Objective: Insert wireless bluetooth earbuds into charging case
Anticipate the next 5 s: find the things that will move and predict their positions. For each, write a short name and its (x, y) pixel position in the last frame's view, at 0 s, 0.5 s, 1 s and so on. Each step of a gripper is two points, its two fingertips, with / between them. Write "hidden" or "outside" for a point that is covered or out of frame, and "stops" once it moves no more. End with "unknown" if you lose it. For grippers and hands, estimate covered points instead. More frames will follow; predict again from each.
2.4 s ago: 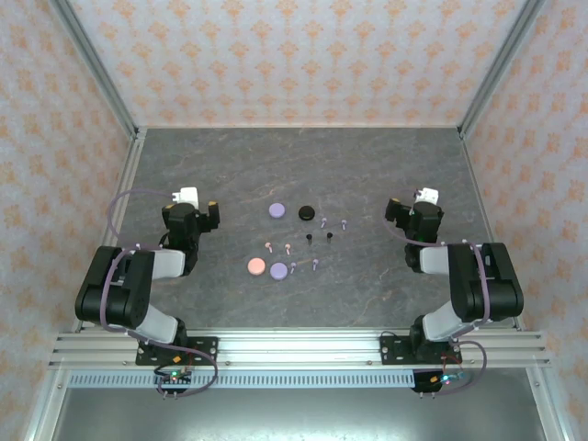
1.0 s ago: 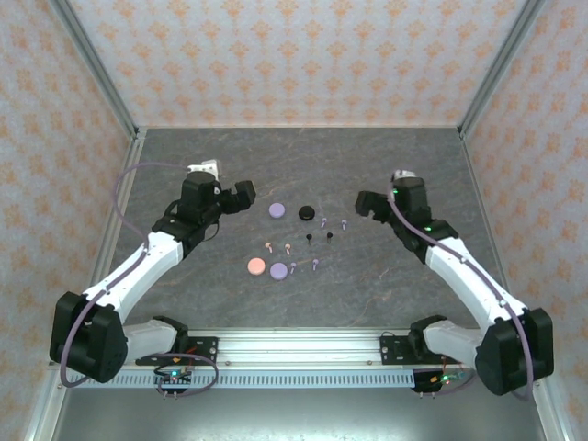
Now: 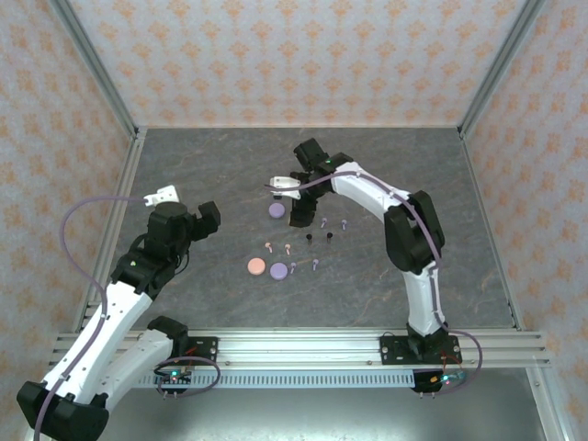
purple round charging case: (277, 210) (277, 210) (277, 210) (277, 210) (277, 211) hidden hidden hidden (300, 200) stops
robot's left gripper: (173, 216)/(208, 206) (168, 218)/(204, 208) (168, 219)/(203, 209) (167, 220)/(203, 210) (167, 220)/(203, 210) (167, 220)/(203, 210) (169, 220)/(205, 210) (225, 207)/(250, 203) (276, 203)/(292, 204) (290, 207)/(301, 207) (294, 208)/(303, 208)
robot's right gripper: (291, 221)/(285, 192) (281, 221)/(272, 196) (277, 222)/(269, 202) (277, 223)/(271, 207) (278, 224)/(272, 207) (280, 224)/(274, 208) (281, 224)/(277, 210) (293, 210)/(294, 192) (300, 211)/(302, 193) stops

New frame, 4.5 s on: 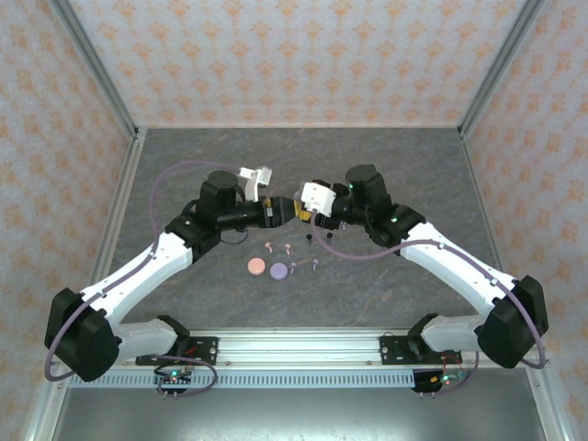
purple round charging case: (300, 200) (300, 201) (300, 201) (297, 206) (293, 214) (294, 216) (295, 218) (291, 222) (284, 227) stops
robot's left gripper: (289, 207)/(301, 207) (294, 208)/(303, 208) (296, 207)/(301, 207) (295, 205)/(297, 206) (290, 220)/(292, 223) (291, 221)/(293, 225) (292, 223)/(293, 227) (284, 230)/(285, 233) (279, 232)/(281, 236) stops
robot's right gripper: (300, 212)/(302, 193) (298, 215)/(300, 195) (297, 215)/(299, 196) (303, 223)/(309, 193) (310, 231)/(322, 205) (301, 221)/(312, 196) (300, 209)/(313, 187) (321, 202)/(339, 194) (321, 213)/(333, 212) (319, 220)/(328, 220) (320, 223)/(325, 223)

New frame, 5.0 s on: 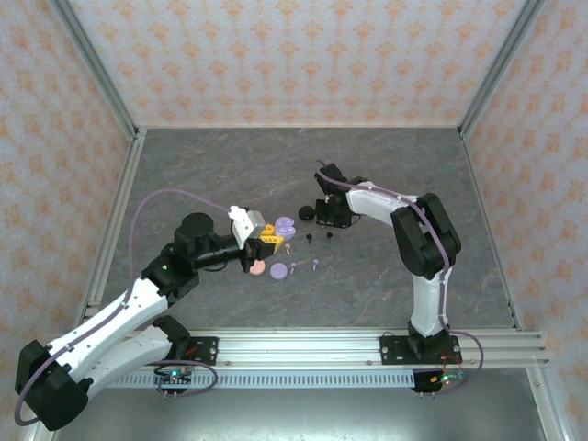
purple round charging case: (285, 228) (289, 226) (293, 223) (303, 225) (304, 224) (304, 223) (304, 223) (304, 222) (302, 221) (299, 219) (295, 221)
purple earbud: (323, 222) hidden hidden (311, 200) (308, 211) (306, 215) (305, 216) (303, 219) (300, 221) (296, 221) (291, 223)
robot's left gripper: (280, 234)/(282, 237) (280, 234)/(282, 238) (290, 228)/(292, 231) (300, 229)/(302, 232) (301, 228)/(303, 232) (301, 228)/(303, 231) (301, 228)/(303, 231) (301, 227)/(303, 230) (300, 225)/(302, 228) (295, 223)/(296, 227) (291, 227)/(293, 230)
robot's right gripper: (320, 223)/(325, 223) (321, 221)/(324, 221) (320, 200)/(323, 199) (311, 206)/(313, 203) (307, 217)/(309, 214) (304, 221)/(306, 218) (305, 220)/(306, 218) (303, 223)/(304, 220) (299, 224)/(305, 215) (325, 198)/(336, 192) (341, 222)/(354, 221)

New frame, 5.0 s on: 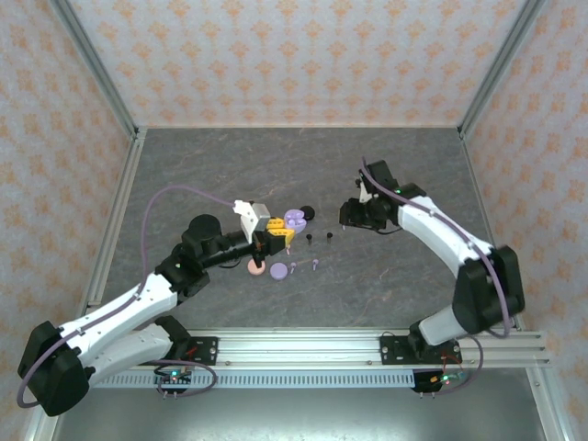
purple earbud: (344, 224) (344, 224) (344, 224) (344, 225) hidden hidden (299, 205) (295, 207) (293, 209) (292, 209) hidden
robot's right gripper: (341, 221)/(355, 220) (336, 222)/(347, 220) (336, 223)/(345, 222) (339, 224)/(344, 223) (341, 206)/(345, 206) (322, 190)/(325, 189) (304, 199)/(308, 198) (295, 205)/(298, 204) (294, 206)/(297, 205) (291, 209)/(295, 207) (285, 207)/(299, 199)

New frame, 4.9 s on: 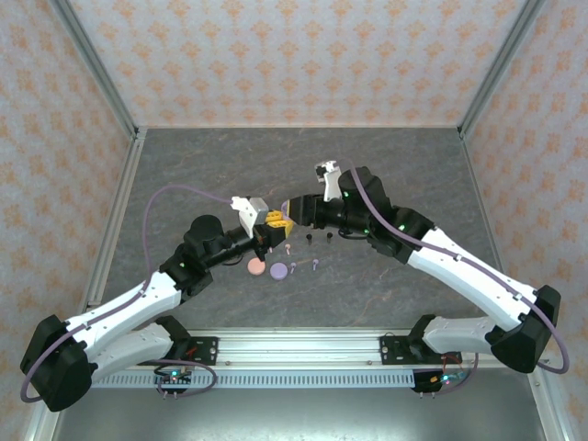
purple round charging case: (292, 212) (291, 212) (291, 213) (291, 215) (291, 216) (292, 219) (291, 218) (288, 210) (284, 202) stops
robot's left gripper: (289, 217)/(291, 220) (288, 217)/(291, 220) (290, 220)/(292, 224) (290, 221)/(292, 224) (290, 221)/(292, 225) (291, 222)/(293, 225) (292, 222)/(293, 225) (281, 202)/(283, 204) (277, 190)/(279, 190) (282, 199)/(285, 199) (276, 202)/(285, 201)
robot's right gripper: (286, 209)/(297, 203) (299, 202)/(314, 193) (286, 218)/(298, 208) (290, 220)/(302, 209) (287, 222)/(299, 212) (283, 219)/(293, 208) (296, 216)/(306, 201) (334, 204)/(365, 192) (355, 208)/(388, 207) (356, 210)/(388, 207) (352, 214)/(386, 207)

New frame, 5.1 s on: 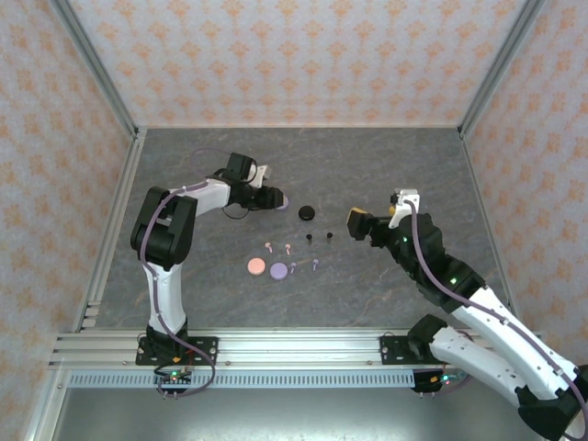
robot's left gripper: (272, 201)/(284, 200) (245, 186)/(265, 187) (210, 215)/(238, 212) (197, 227)/(225, 220) (196, 229)/(224, 221) (196, 230)/(224, 222) (196, 231)/(224, 223) (199, 228)/(227, 221) (226, 207)/(246, 209) (267, 216)/(281, 226) (290, 225)/(299, 233)
robot's right gripper: (351, 214)/(386, 206) (327, 236)/(356, 221) (284, 266)/(306, 245) (270, 280)/(286, 258) (269, 283)/(281, 264) (272, 283)/(283, 265) (273, 281)/(283, 266) (281, 275)/(289, 263) (291, 239)/(297, 223) (296, 235)/(299, 219) (296, 235)/(298, 219)

